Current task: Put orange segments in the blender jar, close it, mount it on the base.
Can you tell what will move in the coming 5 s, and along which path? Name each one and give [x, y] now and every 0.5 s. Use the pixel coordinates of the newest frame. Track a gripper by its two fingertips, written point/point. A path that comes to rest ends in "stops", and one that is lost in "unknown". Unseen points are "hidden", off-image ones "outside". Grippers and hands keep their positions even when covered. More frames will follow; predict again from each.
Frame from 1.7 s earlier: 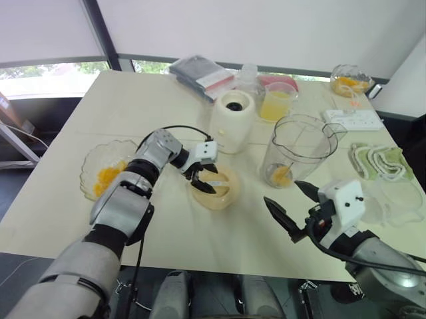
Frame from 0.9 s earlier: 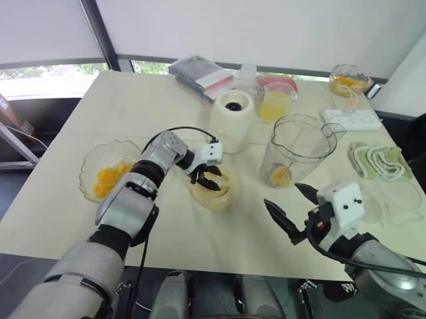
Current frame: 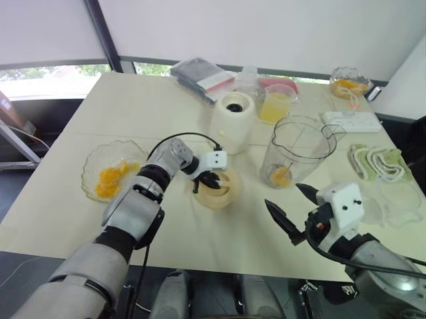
cream blender lid: [216, 186] [210, 172] [216, 162] [218, 158] [216, 157] [216, 158] [215, 159] [213, 159] [213, 159] [211, 156] [198, 143]
clear blender jar with orange segments: [297, 152] [297, 152] [297, 152] [297, 152] [297, 152] [297, 152] [297, 152] [300, 148] [296, 148] [282, 144] [261, 153]
left gripper: [220, 188]/[220, 181] [214, 174]/[213, 166] [220, 164]/[218, 156] [222, 159]/[220, 152] [221, 159]/[219, 150] [221, 160]/[219, 152] [219, 161]/[217, 152] [218, 161]/[216, 153] [217, 161]/[215, 153] [215, 158]/[213, 149] [204, 145]/[201, 136]
right gripper: [265, 199]/[296, 184] [290, 192]/[325, 181] [321, 172]/[359, 167] [324, 161]/[361, 156] [315, 156]/[348, 148] [312, 155]/[340, 143] [311, 150]/[338, 139] [317, 144]/[334, 136] [315, 148]/[326, 145] [304, 152]/[316, 150] [290, 157]/[301, 155]

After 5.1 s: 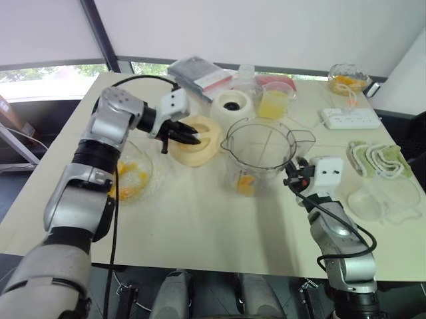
cream blender lid: [196, 140] [194, 134] [230, 101] [257, 120] [258, 143] [248, 155] [246, 156] [249, 155] [251, 156] [246, 157] [242, 149]
clear blender jar with orange segments: [257, 156] [252, 167] [250, 166] [247, 166] [248, 166] [246, 166] [245, 167] [247, 169] [248, 169] [244, 170] [243, 166]
left gripper: [201, 142]/[198, 133] [200, 135]/[198, 126] [236, 103]/[232, 92] [263, 120]/[259, 110] [266, 144]/[263, 133] [253, 156]/[251, 144] [251, 158]/[251, 148] [255, 156]/[253, 146] [258, 156]/[254, 147] [253, 158]/[248, 147] [248, 151]/[240, 128]
right gripper: [288, 159]/[298, 157] [280, 170]/[292, 169] [278, 167]/[289, 165] [276, 167]/[287, 165] [276, 167]/[286, 165] [274, 167]/[284, 165] [274, 168]/[284, 165] [275, 170]/[285, 168] [276, 171]/[286, 169] [273, 171]/[282, 168] [272, 165]/[283, 163]

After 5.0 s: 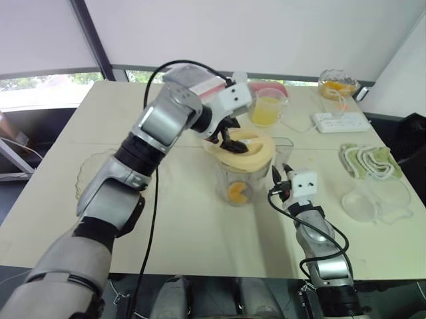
cream blender lid: [242, 149] [240, 148] [243, 151] [254, 148] [274, 116] [295, 34] [252, 8] [234, 23] [230, 31] stops
clear blender jar with orange segments: [243, 166] [243, 165] [244, 166] [252, 165] [269, 133] [284, 67] [247, 49] [232, 60] [228, 65] stops
left gripper: [248, 151]/[240, 128] [246, 124]/[235, 102] [240, 93]/[224, 81] [195, 150]/[181, 138] [197, 153]/[182, 142] [202, 171]/[188, 156] [206, 165]/[189, 149] [199, 165]/[181, 150] [198, 166]/[179, 151] [199, 166]/[181, 151] [202, 165]/[183, 150]
right gripper: [272, 165]/[283, 163] [272, 161]/[284, 159] [273, 163]/[282, 160] [281, 165]/[291, 163] [300, 140]/[311, 138] [321, 74]/[332, 71] [281, 50]/[290, 48] [265, 59]/[274, 56] [260, 64]/[270, 60] [260, 81]/[277, 75] [262, 119]/[290, 111]

